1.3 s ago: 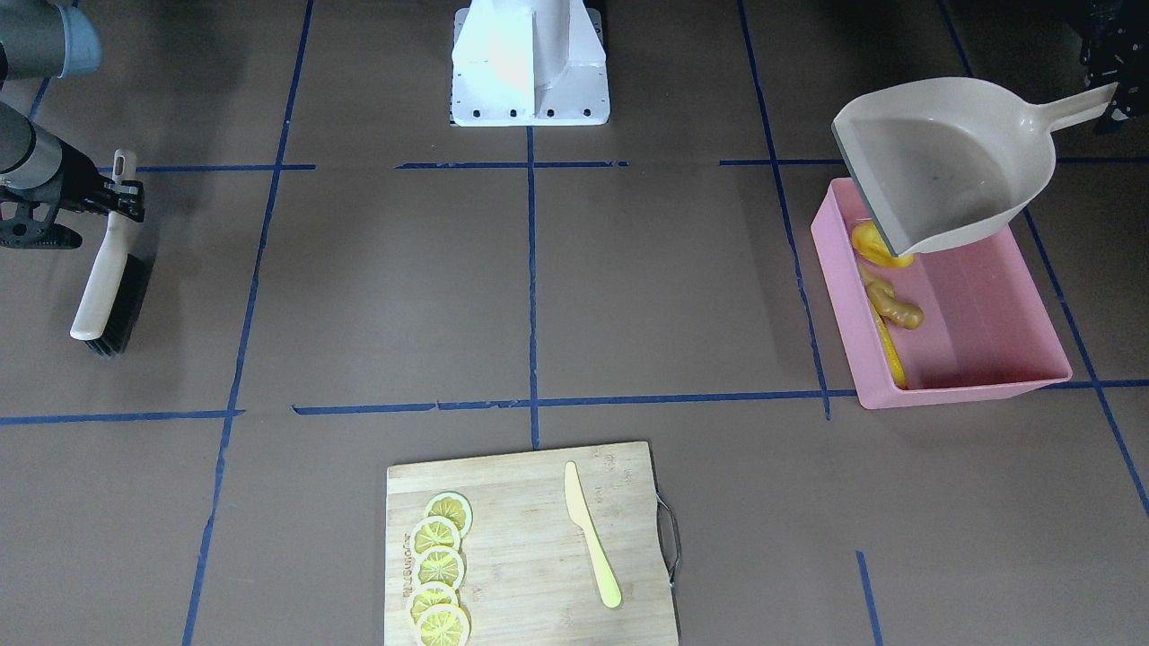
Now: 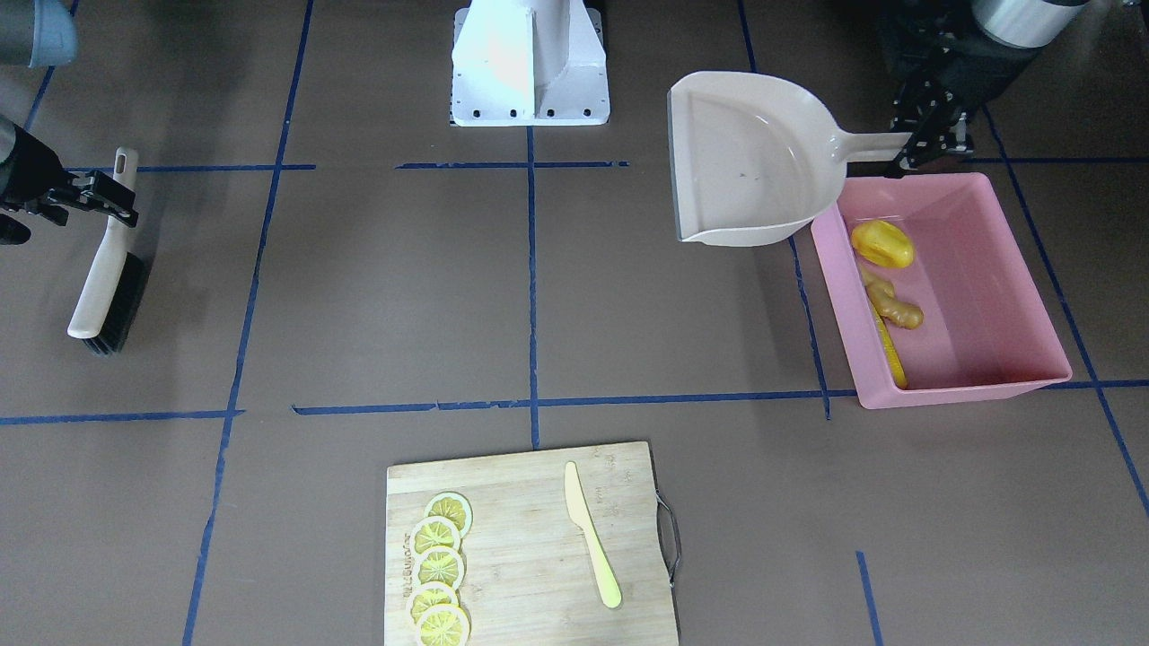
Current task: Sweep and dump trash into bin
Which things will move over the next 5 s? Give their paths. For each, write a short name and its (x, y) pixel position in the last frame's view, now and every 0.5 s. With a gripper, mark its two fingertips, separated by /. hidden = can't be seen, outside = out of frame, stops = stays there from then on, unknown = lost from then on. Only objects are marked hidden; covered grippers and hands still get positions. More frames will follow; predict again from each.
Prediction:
beige dustpan: (763, 158) (717, 187) (670, 216) (645, 232) (642, 235) (641, 241) stops
robot's left gripper: (895, 180)/(890, 159) (801, 201)/(798, 182) (756, 228)/(752, 209) (746, 234)/(743, 216) (738, 236)/(736, 217) (733, 242)/(729, 219) (743, 255)/(733, 201) (802, 275)/(771, 221) (929, 300)/(868, 249) outside/(1094, 247) outside
robot's right gripper: (138, 222)/(74, 221) (102, 233)/(36, 229) (79, 240)/(12, 234) (71, 244)/(3, 238) (70, 245)/(2, 239) (70, 245)/(2, 239) (57, 248)/outside (35, 259)/outside (22, 265)/outside (10, 268)/outside (2, 275)/outside

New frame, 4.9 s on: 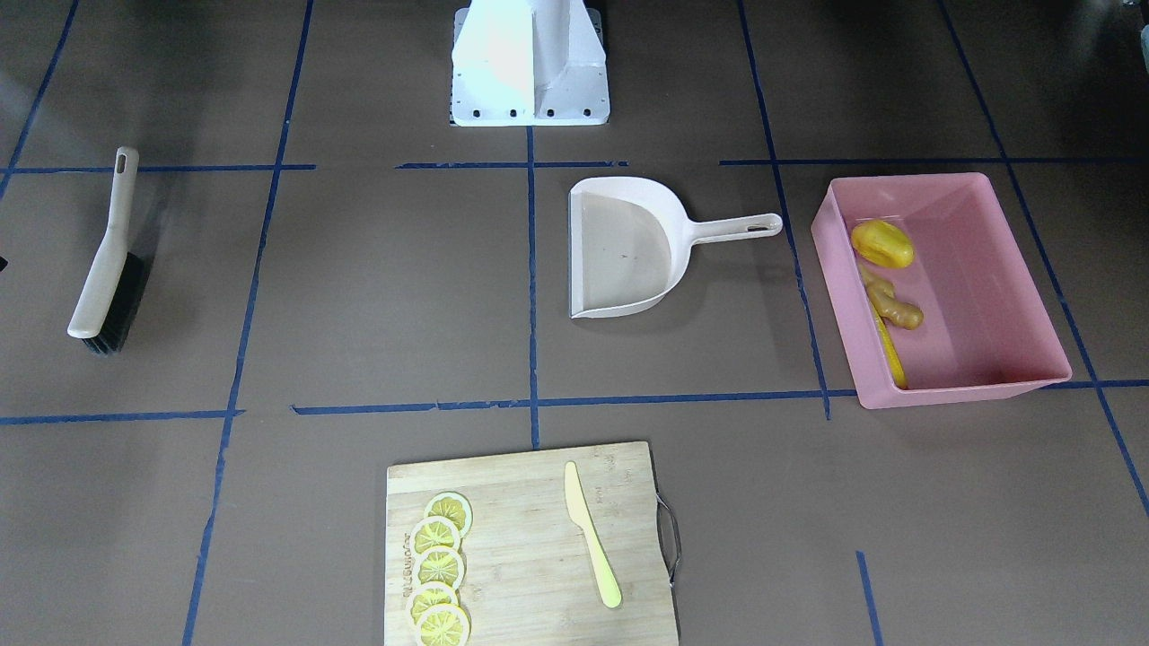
robot's right gripper: (3, 273)/outside outside outside outside outside outside outside outside outside outside outside

